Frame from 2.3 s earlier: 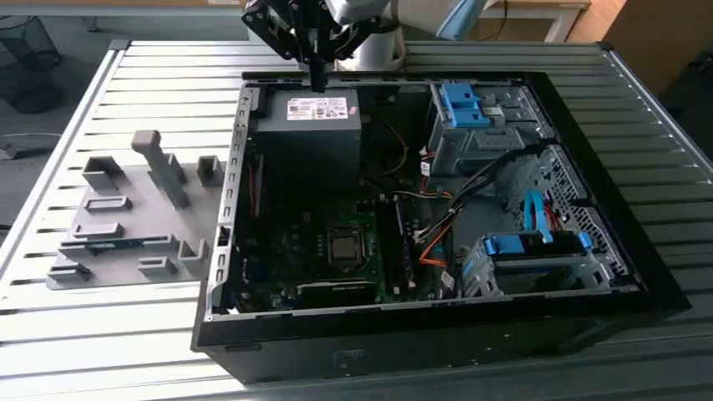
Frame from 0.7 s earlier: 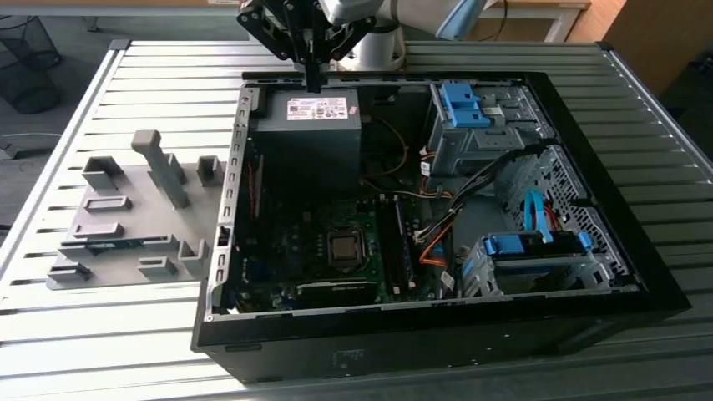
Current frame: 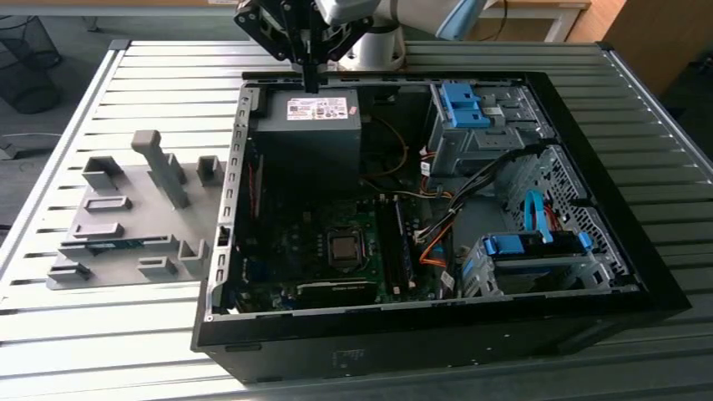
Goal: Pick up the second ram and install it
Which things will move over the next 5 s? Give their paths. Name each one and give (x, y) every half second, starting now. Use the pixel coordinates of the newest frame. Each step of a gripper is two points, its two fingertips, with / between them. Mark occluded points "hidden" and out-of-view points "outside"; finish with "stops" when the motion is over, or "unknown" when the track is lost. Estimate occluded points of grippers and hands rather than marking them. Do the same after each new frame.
gripper: (312, 96)/(312, 96) (311, 97)/(310, 97) (309, 97)/(308, 97) (306, 97)/(305, 97) (302, 98)/(301, 98) (299, 98)/(298, 98) (297, 98)/(296, 98) (295, 98)/(295, 98) stops

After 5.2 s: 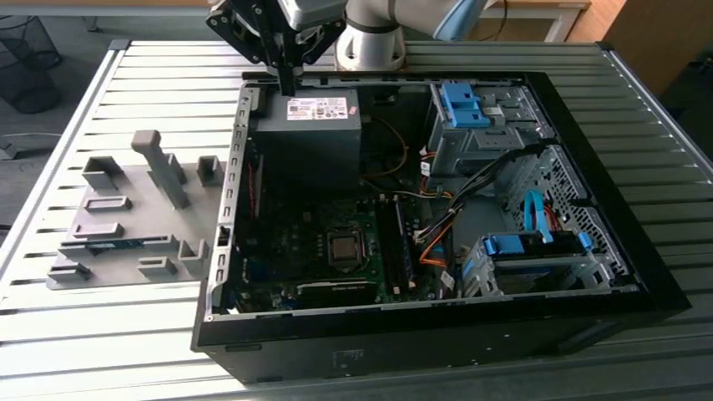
gripper: (290, 99)/(290, 99) (288, 99)/(288, 99) (287, 99)/(286, 99) (284, 99)/(283, 99) (282, 100)/(281, 100) (281, 100)/(280, 100) stops

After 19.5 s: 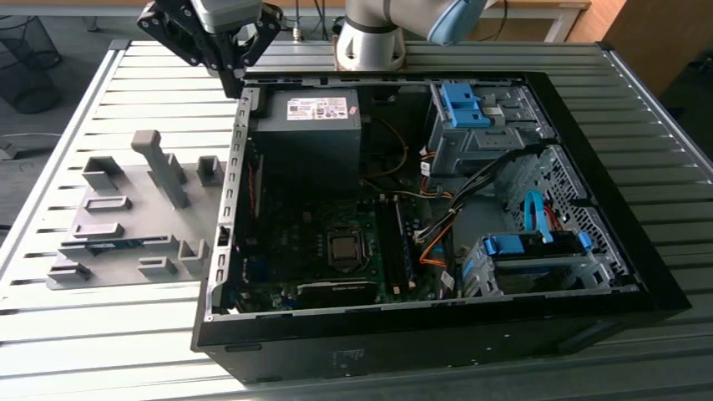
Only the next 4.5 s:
gripper: (237, 102)/(237, 102) (236, 102)/(236, 102) (235, 102)/(234, 102) (233, 102)/(233, 102) (232, 102)/(232, 102) (231, 102)/(230, 102) (229, 102)/(228, 102) (224, 102)/(223, 102) (215, 103)/(214, 103) (207, 103)/(207, 103)

